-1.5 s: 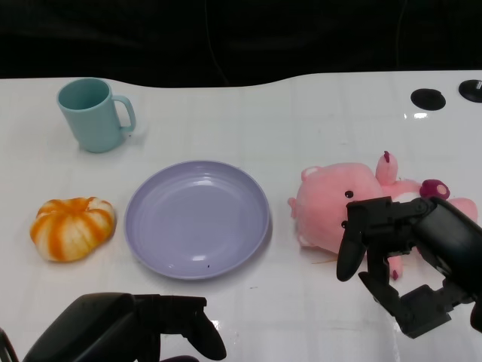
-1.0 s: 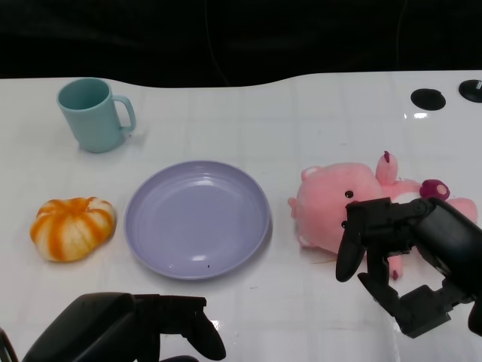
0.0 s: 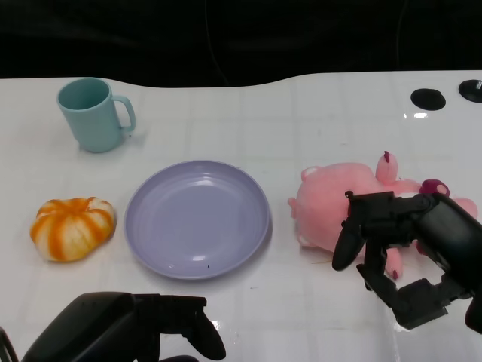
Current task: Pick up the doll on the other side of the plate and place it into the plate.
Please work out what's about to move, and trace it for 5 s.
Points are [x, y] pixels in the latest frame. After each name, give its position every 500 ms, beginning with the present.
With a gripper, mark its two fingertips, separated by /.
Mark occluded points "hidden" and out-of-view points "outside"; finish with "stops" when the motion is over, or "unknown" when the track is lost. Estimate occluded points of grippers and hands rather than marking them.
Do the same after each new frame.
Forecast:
pink plush doll: [374, 210] [374, 210] [374, 210] [374, 210] [374, 210] [374, 210] [374, 210] [373, 209] [370, 197] [365, 191] [360, 190]
right gripper: [337, 268]/[359, 267] [353, 229]/[376, 259] [370, 190]/[393, 252] [387, 152]/[410, 244] [388, 159]/[407, 240] [389, 167]/[403, 235] [390, 175]/[399, 230] [387, 183]/[395, 228] [384, 176]/[388, 214] [379, 172]/[382, 208] [371, 172]/[379, 209]

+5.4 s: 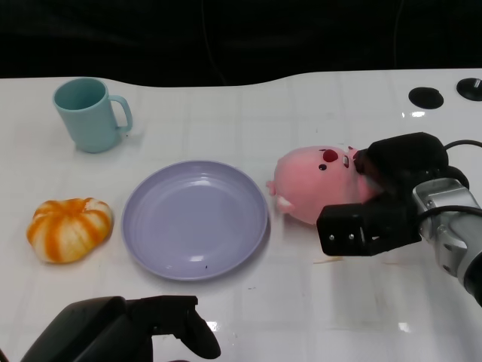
pink plush doll: [349, 191] [355, 186] [371, 169] [345, 143] [258, 146] [192, 181] [184, 193] [175, 201] [169, 207] stops
purple plate: [197, 219] [197, 219] [197, 219] [197, 219] [197, 219] [200, 220] [212, 223] [216, 220] stops
left gripper: [217, 356]/[189, 360] [217, 356]/[189, 360] [214, 360]/[187, 360] [218, 358]/[191, 360] [225, 350]/[202, 360] [228, 348]/[207, 359] [230, 348]/[208, 359] [230, 351]/[207, 360] [231, 353]/[207, 360] stops
right gripper: [359, 170]/[368, 208] [365, 166]/[371, 204] [391, 150]/[389, 189] [364, 124]/[365, 164] [273, 113]/[281, 163] [209, 149]/[217, 193] [200, 152]/[211, 196] [185, 114]/[203, 171] [203, 103]/[229, 168] [268, 150]/[297, 199] [327, 224]/[351, 236]

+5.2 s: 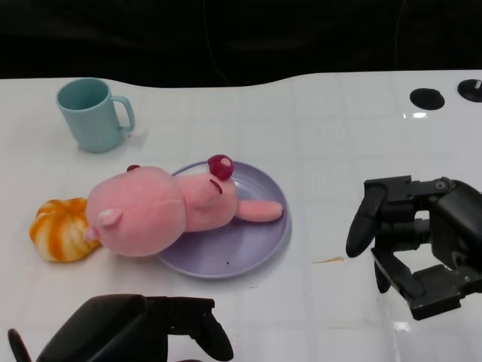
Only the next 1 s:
left gripper: [230, 357]/[204, 360] [233, 346]/[210, 349] [236, 337]/[215, 339]
right gripper: [351, 253]/[373, 250] [354, 270]/[372, 264] [357, 283]/[371, 275]

